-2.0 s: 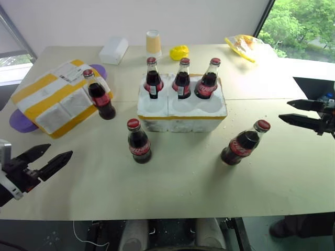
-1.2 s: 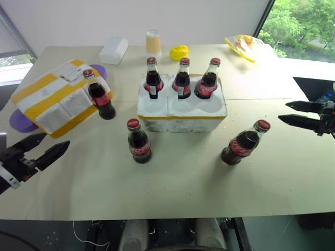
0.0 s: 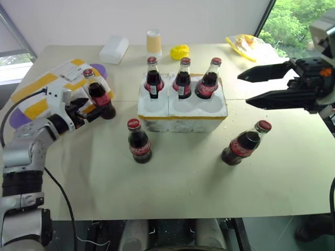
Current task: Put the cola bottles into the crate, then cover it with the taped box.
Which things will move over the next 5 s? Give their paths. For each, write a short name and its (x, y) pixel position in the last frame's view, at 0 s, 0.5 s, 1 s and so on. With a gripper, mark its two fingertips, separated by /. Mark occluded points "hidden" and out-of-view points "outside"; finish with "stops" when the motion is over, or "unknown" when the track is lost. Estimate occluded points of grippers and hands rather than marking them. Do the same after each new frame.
glass cola bottle: (100, 96) (100, 96) (102, 97) (129, 79) (164, 56) (188, 65) (188, 81) (187, 92) (186, 101) stops
left gripper: (88, 98)/(108, 107) (98, 94)/(117, 101) (102, 95)/(117, 102) (134, 82)/(145, 92) (174, 64)/(179, 77) (197, 73)/(201, 87) (195, 85)/(199, 99) (180, 75)/(183, 92) (161, 58)/(165, 80) (113, 116)/(113, 140) (131, 123)/(136, 149)
right gripper: (237, 77)/(245, 101) (233, 82)/(240, 105) (233, 83)/(237, 104) (240, 86)/(241, 106) (249, 89)/(245, 109) (262, 94)/(254, 113) (263, 95)/(254, 112) (259, 92)/(251, 110) (254, 90)/(247, 107) (243, 90)/(239, 107) (242, 91)/(238, 108)

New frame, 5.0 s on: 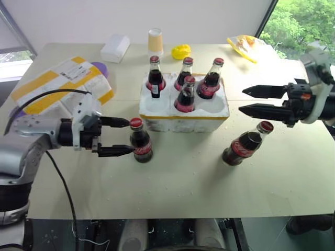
glass cola bottle: (140, 143) (140, 143) (138, 133) (133, 98) (151, 70) (161, 72) (160, 76) (158, 82) (158, 100) stops
left gripper: (131, 123)/(136, 149) (143, 129)/(148, 153) (145, 127)/(148, 145) (141, 93)/(143, 112) (160, 66)/(161, 82) (167, 69)/(169, 83) (166, 74)/(168, 87) (165, 80)/(166, 92) (161, 88)/(163, 104) (111, 70)/(115, 94) (117, 97)/(117, 124)
right gripper: (242, 91)/(238, 108) (247, 91)/(242, 108) (246, 91)/(241, 108) (246, 92)/(243, 111) (242, 93)/(242, 116) (241, 93)/(240, 115) (242, 91)/(241, 112) (242, 88)/(240, 109) (238, 87)/(236, 109) (237, 88)/(236, 109) (245, 89)/(243, 109)

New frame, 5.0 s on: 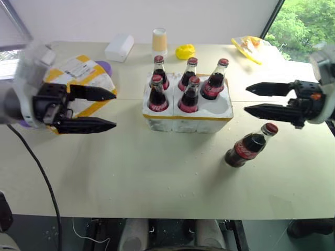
glass cola bottle: (245, 145) (245, 145) (245, 145) (247, 139) (251, 124) (256, 109) (245, 94) (226, 99) (216, 101) stops
left gripper: (117, 97)/(117, 124) (141, 115)/(141, 141) (148, 120)/(147, 146) (151, 122)/(150, 148) (150, 121)/(150, 147) (150, 120)/(151, 146) (144, 118)/(148, 144) (140, 115)/(145, 141) (133, 113)/(141, 138) (81, 108)/(98, 122) (21, 104)/(39, 104)
right gripper: (245, 89)/(243, 109) (310, 118)/(297, 131) (273, 143)/(258, 152) (256, 143)/(241, 151) (253, 126)/(239, 134) (250, 108)/(237, 116) (240, 92)/(227, 102) (223, 92)/(210, 104) (218, 90)/(206, 105) (236, 79)/(230, 100) (237, 73)/(236, 102)

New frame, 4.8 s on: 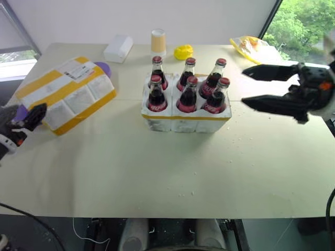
glass cola bottle: (158, 100) (158, 100) (158, 100) (158, 100) (154, 100) (150, 101) (150, 101) (150, 101) (150, 101) (150, 101) hidden
white foam box with yellow tape: (63, 96) (63, 96) (63, 96) (63, 96) (61, 96) (59, 96) (75, 61) (95, 17) (197, 36) (185, 56) (182, 81)
left gripper: (20, 105)/(46, 104) (23, 104)/(28, 104) (10, 124)/(20, 127) (0, 132)/(15, 136) (10, 120)/(28, 132) (20, 108)/(41, 129) (27, 72)/(42, 86) (33, 22)/(46, 37) (132, 29)/(135, 46) (129, 45)/(130, 60) (117, 62)/(124, 93)
right gripper: (241, 72)/(241, 100) (230, 74)/(228, 105) (237, 72)/(232, 100) (239, 71)/(232, 97) (241, 70)/(235, 97) (244, 69)/(238, 96) (246, 76)/(240, 102) (246, 85)/(241, 109) (248, 87)/(240, 111) (251, 84)/(241, 108) (249, 84)/(241, 107)

